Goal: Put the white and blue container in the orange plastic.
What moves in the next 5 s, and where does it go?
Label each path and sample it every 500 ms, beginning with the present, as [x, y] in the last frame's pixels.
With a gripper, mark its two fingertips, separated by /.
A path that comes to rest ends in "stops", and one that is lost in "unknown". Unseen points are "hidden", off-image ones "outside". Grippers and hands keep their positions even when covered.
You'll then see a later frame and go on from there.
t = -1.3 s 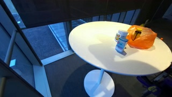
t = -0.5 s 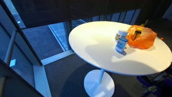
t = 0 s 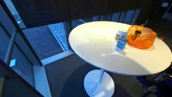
white and blue container: [121, 45] [121, 45] [121, 45] [121, 45] [121, 45] [121, 45] [121, 45] [121, 45] [121, 43] [124, 32] [128, 22]
gripper: [171, 14]/[163, 14] [152, 17]/[141, 18] [141, 25]/[131, 26] [140, 26]/[130, 27] [136, 30]/[127, 31] [132, 34]/[123, 35] [128, 37]/[120, 39] [126, 40]/[119, 42] [123, 39]/[120, 40] [125, 26]/[121, 26] [130, 17]/[126, 16]

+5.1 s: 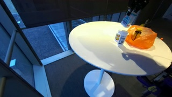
white and blue container: [128, 19] [134, 22] [139, 25] [143, 28] [146, 30] [146, 33] [144, 36] [143, 37] stops
gripper: [133, 16]/[128, 16] [140, 17]/[135, 17] [144, 22]/[139, 21] [147, 27]/[142, 26] [151, 28]/[146, 27] [149, 31]/[144, 31] [147, 34]/[143, 34] [147, 36]/[142, 36] [149, 36]/[141, 35] [152, 29]/[142, 29] [149, 20]/[139, 20]

